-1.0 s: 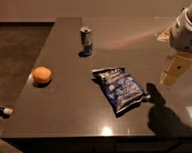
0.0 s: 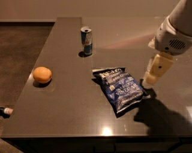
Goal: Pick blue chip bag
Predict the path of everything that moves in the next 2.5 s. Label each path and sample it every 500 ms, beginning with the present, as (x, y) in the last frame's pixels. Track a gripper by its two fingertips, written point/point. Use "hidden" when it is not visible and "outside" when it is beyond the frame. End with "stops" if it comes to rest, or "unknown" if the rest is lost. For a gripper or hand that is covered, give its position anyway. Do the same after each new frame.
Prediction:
blue chip bag: (120, 88) (120, 88) (120, 88) (120, 88) (120, 87) (124, 79)
robot gripper: (146, 87)/(145, 78) (126, 88)/(129, 80) (113, 89)/(123, 81) (109, 90)/(120, 82) (112, 89)/(116, 85) (118, 79)/(122, 76)

